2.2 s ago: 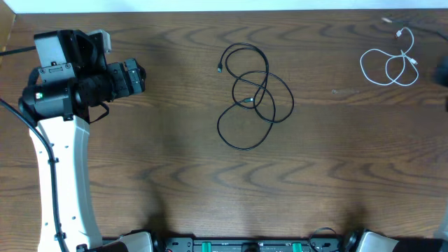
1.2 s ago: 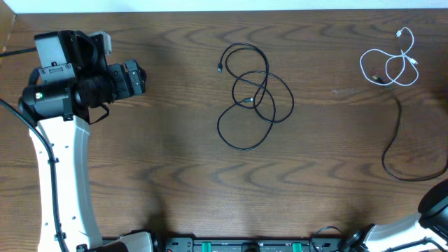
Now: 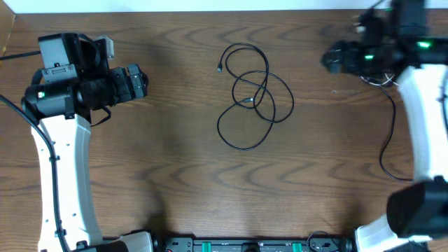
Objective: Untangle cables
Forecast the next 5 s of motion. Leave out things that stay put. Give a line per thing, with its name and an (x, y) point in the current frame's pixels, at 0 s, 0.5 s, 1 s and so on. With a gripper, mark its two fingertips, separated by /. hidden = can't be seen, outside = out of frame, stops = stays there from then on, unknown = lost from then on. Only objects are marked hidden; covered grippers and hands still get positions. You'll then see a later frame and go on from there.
long black cable: (255, 95) (255, 95) (255, 95) (255, 95) (252, 96) (258, 93) (299, 84) (374, 100) (400, 115) (429, 122) (423, 115)
robot's right gripper: (317, 61)/(346, 64) (253, 72)/(278, 70) (239, 85)/(266, 80) (237, 93)/(266, 86) (253, 95)/(260, 94) (266, 93)/(266, 93) (348, 34)/(348, 34) (423, 46)/(423, 46) outside outside outside

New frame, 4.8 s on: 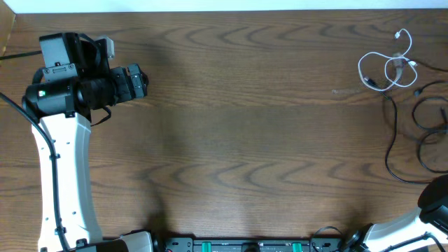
robot's right gripper: outside outside (357, 51)/(399, 47) (356, 83)/(403, 77) (355, 86)/(402, 81) (355, 83)/(403, 77) (351, 103)/(399, 96) (335, 131)/(378, 123) (331, 139)/(372, 132) (328, 143)/(367, 137) (329, 143)/(368, 137)

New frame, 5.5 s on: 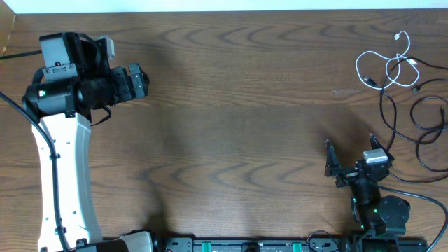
robot's left gripper: (112, 87)/(147, 79) (108, 89)/(145, 82) (131, 94)/(170, 100) (143, 126)/(179, 134) (145, 137)/(181, 145) (143, 139)/(179, 146) stops

